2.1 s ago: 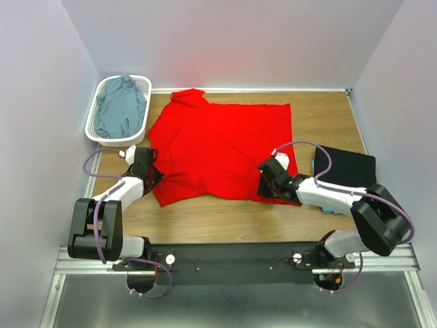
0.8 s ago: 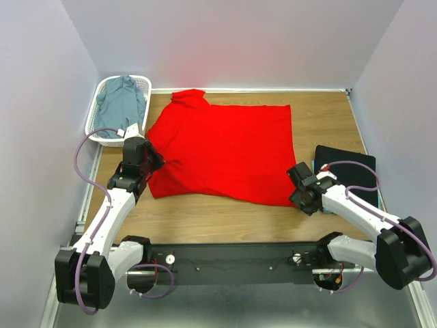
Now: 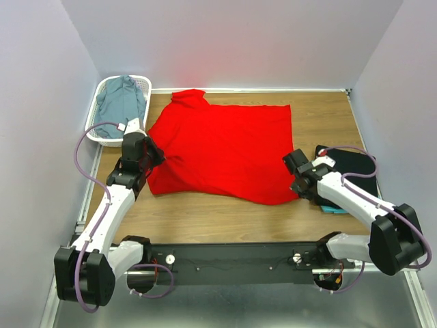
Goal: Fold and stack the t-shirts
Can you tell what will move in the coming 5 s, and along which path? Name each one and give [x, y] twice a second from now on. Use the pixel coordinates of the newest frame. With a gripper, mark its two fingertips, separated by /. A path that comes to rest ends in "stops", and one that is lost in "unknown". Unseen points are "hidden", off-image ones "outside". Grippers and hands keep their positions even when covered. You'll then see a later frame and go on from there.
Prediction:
red t-shirt: [221, 148] [220, 143] [220, 141] stops
robot's left gripper: [163, 151]/[163, 151] [163, 135]/[163, 135] [163, 128]/[163, 128] [163, 123]/[163, 123] [162, 121]/[162, 121] [162, 121]/[162, 121] [163, 122]/[163, 122] [161, 119]/[169, 116] [152, 135]/[160, 129] [157, 168]/[163, 163] [152, 174]/[158, 168]
robot's right gripper: [301, 191]/[301, 191] [298, 166]/[298, 166] [299, 154]/[299, 154] [299, 150]/[299, 150] [298, 146]/[298, 146] [295, 144]/[295, 144] [294, 144]/[294, 144] [293, 144]/[295, 145] [284, 141]/[298, 149] [277, 165]/[290, 171] [285, 171]/[297, 178]

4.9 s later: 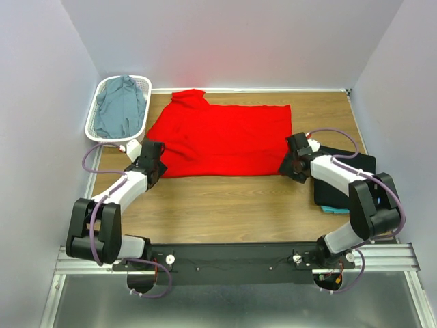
red t-shirt: [219, 139] [219, 139] [219, 139] [219, 142] [217, 148] [216, 155] stops
robot's left gripper: [154, 173]/[160, 168] [148, 174]/[154, 168] [152, 172]/[152, 172] [147, 165]/[147, 165] [142, 174]/[142, 174] [138, 172]/[145, 162] [149, 152]/[157, 145] [147, 143]/[156, 138] [144, 145]/[154, 140] [144, 146]/[154, 142] [146, 147]/[156, 144]
robot's right gripper: [283, 172]/[295, 178] [289, 169]/[301, 176] [295, 171]/[295, 172] [297, 172]/[297, 172] [299, 179]/[299, 179] [287, 173]/[299, 180] [221, 139]/[232, 139] [180, 145]/[188, 143] [176, 154]/[179, 153] [183, 148]/[183, 148] [188, 143]/[188, 143]

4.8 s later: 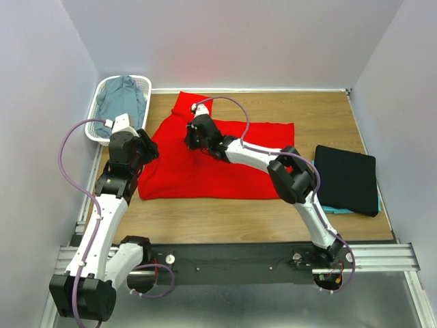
robot's left gripper: [145, 147]/[155, 144] [147, 147]/[157, 144] [148, 149]/[158, 145] [151, 151]/[161, 147] [157, 119]/[165, 115] [162, 102]/[170, 100] [164, 108]/[172, 106] [169, 112]/[175, 111] [174, 110]/[174, 110] stops
robot's right gripper: [185, 141]/[185, 141] [193, 144]/[193, 144] [195, 141]/[195, 141] [198, 143]/[208, 142] [236, 124]/[245, 125] [252, 123]/[261, 125] [254, 125]/[263, 127] [262, 127]/[271, 130] [272, 126]/[281, 130] [286, 124]/[294, 128] [290, 121]/[296, 125]

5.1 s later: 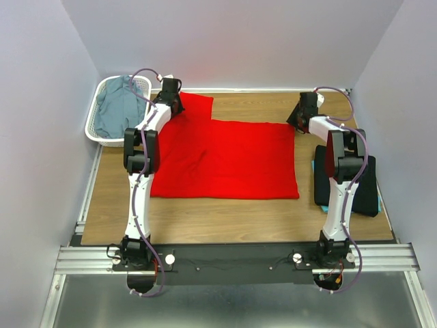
red t-shirt: [216, 155] [216, 155] [216, 154] [217, 153] [218, 158] [216, 164] stops
robot's left gripper: [177, 110]/[177, 110] [177, 108]/[177, 108] [174, 97]/[174, 97] [169, 103]/[169, 103] [165, 111]/[165, 111] [163, 126]/[163, 126] [160, 129]/[160, 129] [162, 146]/[162, 146] [158, 143]/[162, 140] [168, 138]/[173, 135] [163, 127]/[169, 123]
robot's right gripper: [290, 121]/[296, 125] [292, 125]/[292, 125] [294, 122]/[294, 122] [298, 120]/[298, 120] [303, 129]/[303, 129] [302, 143]/[302, 143] [301, 147]/[301, 147] [297, 151]/[302, 155] [277, 145]/[285, 149] [228, 136]/[236, 137] [208, 120]/[215, 120]

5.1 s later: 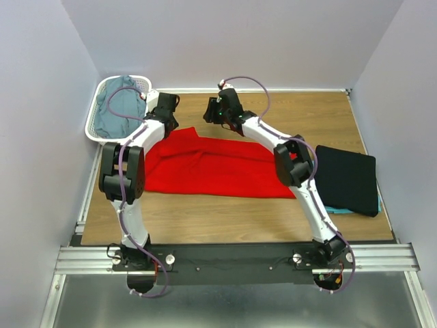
robot's left gripper: [162, 129]/[169, 125] [160, 123]/[167, 119] [161, 126]/[168, 122] [160, 125]/[167, 121] [161, 125]/[168, 122] [160, 124]/[167, 120] [158, 123]/[164, 120] [154, 123]/[160, 119] [155, 126]/[161, 122] [157, 138]/[162, 134] [160, 151]/[165, 148]
robot's right gripper: [203, 118]/[211, 118] [191, 126]/[198, 126] [190, 127]/[195, 127] [189, 128]/[194, 128] [188, 131]/[189, 131] [189, 131]/[189, 131] [188, 125]/[188, 125] [186, 142]/[186, 142] [184, 158]/[184, 158] [190, 167]/[190, 167] [195, 170]/[195, 170]

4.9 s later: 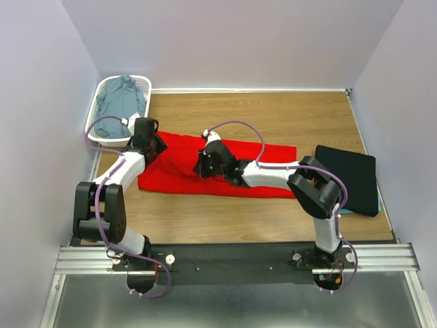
robot's left gripper: [158, 148]/[163, 145] [167, 155]/[172, 151] [170, 167]/[171, 167] [167, 177]/[167, 177] [168, 158]/[171, 156] [179, 150]/[182, 148] [195, 124]/[198, 123] [218, 111]/[227, 111] [185, 103]/[190, 101] [182, 132]/[184, 131] [201, 128]/[206, 127]
robot's right gripper: [194, 170]/[194, 170] [200, 172]/[200, 172] [202, 170]/[202, 170] [201, 171]/[206, 170] [229, 152]/[240, 152] [258, 158]/[270, 159] [244, 184]/[255, 186] [216, 189]/[228, 190] [223, 185]/[235, 181] [222, 197]/[235, 191] [211, 211]/[224, 207]

